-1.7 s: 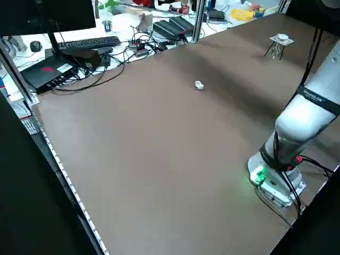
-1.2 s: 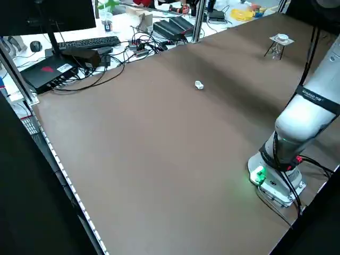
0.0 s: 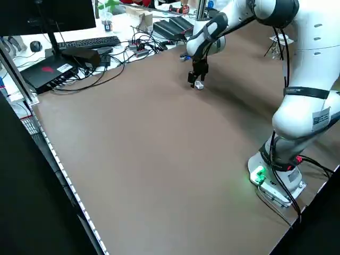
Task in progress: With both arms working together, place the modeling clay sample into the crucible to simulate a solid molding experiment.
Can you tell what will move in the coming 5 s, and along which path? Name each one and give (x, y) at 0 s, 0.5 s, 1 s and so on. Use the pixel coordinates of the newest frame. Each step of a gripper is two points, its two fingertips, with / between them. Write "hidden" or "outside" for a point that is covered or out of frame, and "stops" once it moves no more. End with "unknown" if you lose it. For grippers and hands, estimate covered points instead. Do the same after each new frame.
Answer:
white modeling clay: (199, 85) (199, 85) (199, 85) (199, 85) (199, 85) (205, 72) (212, 54) (220, 37) (240, 27) (252, 20) (257, 17)
left gripper: (192, 87)/(202, 80) (197, 88)/(205, 83) (198, 88)/(205, 84) (199, 88)/(204, 85) (199, 89)/(203, 86) (205, 76)/(207, 73) (214, 59)/(214, 55) (223, 42)/(222, 38) (243, 31)/(242, 27) (256, 24)/(256, 20) (261, 21)/(261, 17)

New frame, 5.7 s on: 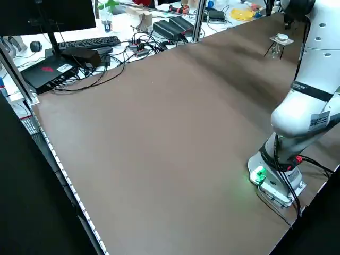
white modeling clay: (265, 12) (265, 12) (265, 12) (265, 12) (264, 12) (264, 12) (264, 12) (264, 13) (265, 15) (266, 17) (267, 20)
white crucible: (283, 37) (283, 37) (283, 37) (283, 37) (282, 34) (281, 31) (279, 28) (270, 26) (267, 25) stops
left gripper: (268, 16)/(268, 13) (268, 16)/(268, 13) (268, 16)/(268, 13) (268, 16)/(268, 13) (268, 16)/(268, 13) (267, 16)/(267, 12) (267, 16)/(267, 12) (267, 17)/(267, 14) (268, 19)/(268, 15) (270, 20)/(269, 16) (270, 23)/(269, 18)
right gripper: (286, 28)/(289, 29) (285, 32)/(288, 32) (284, 36)/(287, 36) (284, 36)/(286, 36) (283, 34)/(285, 33) (283, 31)/(284, 30) (281, 28)/(283, 27) (273, 26)/(275, 25) (269, 25)/(272, 24) stops

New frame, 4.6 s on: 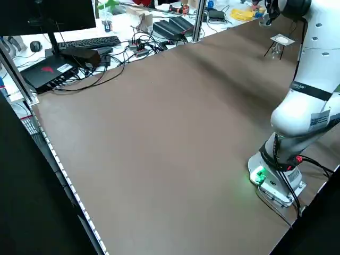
white modeling clay: (267, 18) (267, 20) (267, 23) (267, 22) (268, 22) (271, 22) (280, 27) (282, 30) (284, 32) (283, 34) (283, 36)
white crucible: (265, 24) (266, 24) (267, 24) (267, 24) (268, 23) (271, 23) (280, 29) (282, 31) (284, 34) (283, 36) (283, 38)
left gripper: (270, 20)/(269, 16) (270, 23)/(269, 19) (270, 26)/(269, 21) (254, 28)/(256, 23) (238, 30)/(243, 24) (222, 32)/(230, 27) (208, 35)/(219, 34) (204, 25)/(218, 23) (203, 14)/(218, 10) stops
right gripper: (267, 24)/(269, 23) (268, 24)/(270, 24) (269, 24)/(271, 24) (270, 23)/(272, 23) (271, 23)/(273, 22) (273, 23)/(275, 22) (282, 28)/(284, 27) (284, 30)/(286, 29) (285, 32)/(287, 31) (285, 34)/(286, 33) (284, 35)/(286, 34)

